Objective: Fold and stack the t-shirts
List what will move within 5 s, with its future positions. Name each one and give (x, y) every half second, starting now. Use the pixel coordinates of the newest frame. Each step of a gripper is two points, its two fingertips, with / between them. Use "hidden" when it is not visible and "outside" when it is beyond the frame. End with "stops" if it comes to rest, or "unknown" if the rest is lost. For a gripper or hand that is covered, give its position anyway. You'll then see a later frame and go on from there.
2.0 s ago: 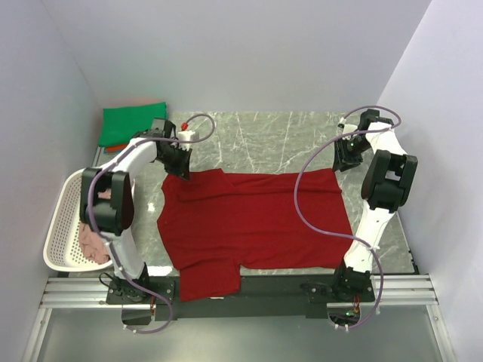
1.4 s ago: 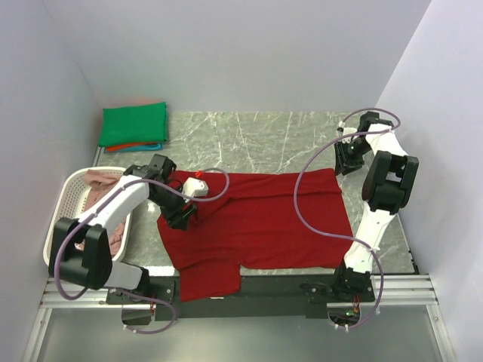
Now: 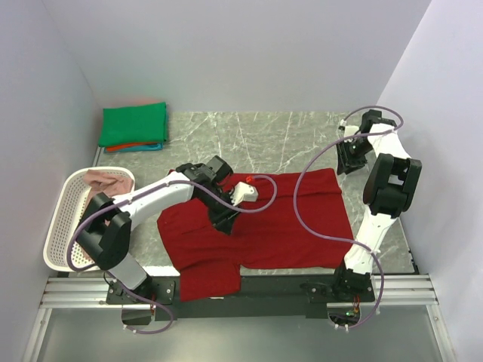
robot's left gripper: (229, 226)/(230, 233) (181, 163)/(190, 165) (167, 169)/(178, 169) (167, 175)/(180, 174) (171, 175)/(181, 173) (176, 172)/(176, 172) (171, 172)/(171, 172) (170, 168)/(170, 168) (164, 167)/(171, 166) (164, 181)/(173, 179) (165, 183)/(173, 181)
robot's right gripper: (338, 174)/(344, 173) (336, 163)/(344, 163) (331, 166)/(337, 167) (327, 171)/(332, 172) (329, 172)/(329, 172) (330, 173)/(330, 173) (334, 174)/(334, 174) (332, 161)/(338, 162) (334, 169)/(342, 171) (334, 175)/(340, 176) (334, 180)/(336, 180)

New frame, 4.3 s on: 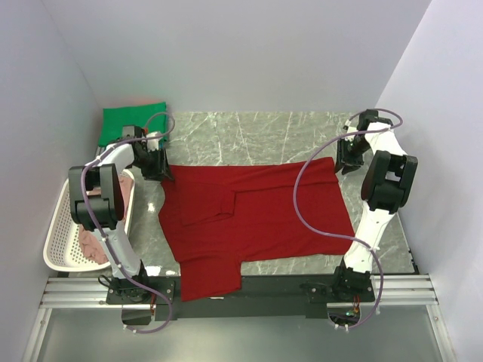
robot's left gripper: (164, 180)/(173, 178) (165, 182)/(173, 180) (165, 184)/(173, 182) (164, 184)/(172, 182) (166, 178)/(174, 177) (200, 190)/(206, 192) (239, 187)/(243, 192) (240, 188)/(244, 194) (241, 185)/(244, 190) (241, 186)/(244, 190) (242, 190)/(242, 191)
robot's right gripper: (335, 173)/(341, 174) (333, 179)/(337, 180) (335, 181)/(335, 181) (337, 188)/(337, 188) (340, 189)/(340, 189) (340, 188)/(340, 188) stops

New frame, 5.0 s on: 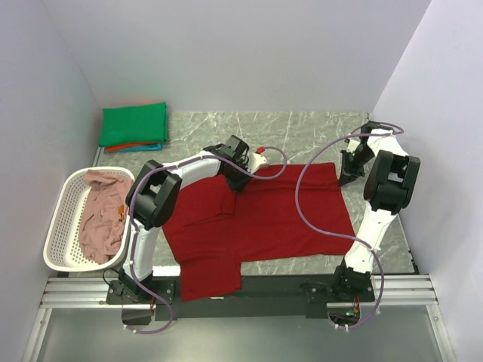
red t-shirt: (248, 219) (248, 219) (248, 219) (248, 219) (248, 219) (247, 212) (247, 204) stops
robot's left gripper: (242, 190)/(242, 191) (241, 191)/(241, 191) (240, 193)/(240, 193) (221, 179)/(225, 183) (183, 176)/(188, 176) (181, 173)/(186, 173) (180, 162)/(188, 162) (171, 157)/(186, 163) (168, 210)/(176, 223) (167, 218)/(174, 232) (168, 220)/(175, 234)
robot's right gripper: (339, 186)/(339, 186) (338, 186)/(338, 186) (339, 186)/(339, 186) (335, 179)/(343, 180) (312, 164)/(313, 164) (327, 165)/(327, 165) (328, 151)/(330, 150) (324, 150)/(342, 139) (332, 224)/(339, 213) (338, 236)/(341, 227) (341, 236)/(344, 227)

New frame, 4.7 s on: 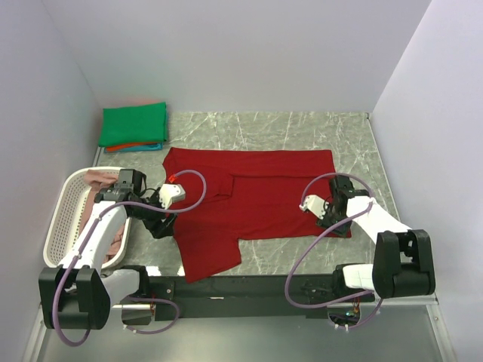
red t-shirt: (247, 202) (247, 202) (247, 202) (247, 202) (248, 202) (248, 202) (248, 203) (250, 202) (252, 194) (253, 189) (253, 186)
robot's left gripper: (166, 218)/(174, 233) (175, 225)/(181, 242) (178, 226)/(184, 242) (180, 227)/(185, 243) (187, 239)/(190, 253) (188, 245)/(189, 253) (190, 249)/(190, 249) (189, 237)/(189, 237) (195, 209)/(195, 209) (195, 191)/(195, 191) (194, 185)/(194, 185)
robot's right gripper: (339, 235)/(342, 226) (341, 235)/(345, 225) (341, 236)/(345, 226) (342, 238)/(344, 232) (345, 233)/(345, 233) (343, 230)/(343, 230) (346, 228)/(346, 228) (352, 222)/(352, 222) (350, 205)/(350, 205) (348, 200)/(348, 200) (346, 193)/(346, 193)

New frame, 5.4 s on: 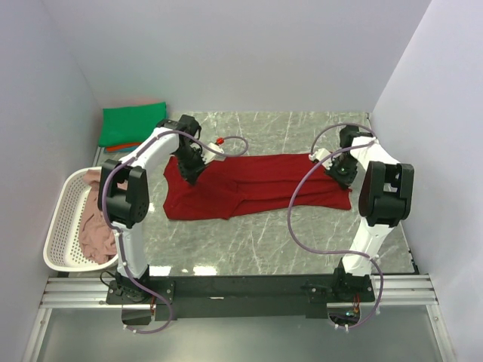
red t-shirt: (253, 186) (253, 186) (253, 186) (253, 186) (253, 187) (252, 192) (252, 198) stops
robot's left gripper: (195, 185)/(195, 185) (174, 181)/(179, 186) (171, 209)/(178, 212) (171, 210)/(179, 213) (175, 214)/(177, 214) (167, 211)/(167, 211) (165, 231)/(165, 231) (161, 209)/(167, 211) (176, 213)/(180, 214) (178, 215)/(183, 215) (180, 217)/(185, 217)
robot's right gripper: (343, 189)/(343, 189) (352, 177)/(361, 169) (340, 200)/(351, 201) (339, 206)/(350, 209) (344, 208)/(345, 208) (350, 203)/(350, 203) (348, 220)/(348, 220) (332, 192)/(339, 190) (260, 204)/(266, 202) (232, 223)/(240, 223) (222, 236)/(231, 236)

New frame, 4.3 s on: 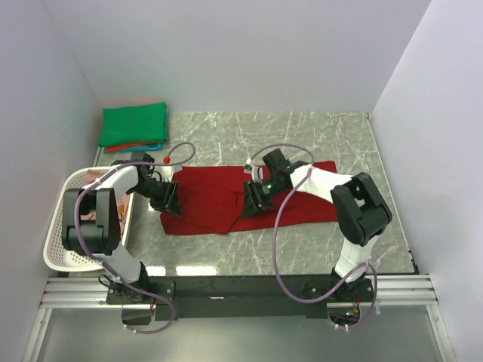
robot's left gripper: (178, 214)/(182, 215) (180, 217)/(185, 217) (177, 218)/(183, 218) (174, 214)/(181, 215) (174, 215)/(181, 215) (177, 212)/(184, 212) (180, 214)/(188, 213) (179, 216)/(188, 215) (179, 216)/(186, 215) (182, 211)/(182, 211) (182, 195)/(182, 195)
robot's right gripper: (241, 218)/(247, 217) (223, 233)/(231, 233) (222, 236)/(229, 236) (220, 233)/(226, 233) (222, 230)/(222, 230) (220, 217)/(220, 217) (224, 212)/(224, 212) (225, 212)/(225, 212) (226, 214)/(226, 214) (226, 204)/(226, 204) (226, 192)/(226, 192)

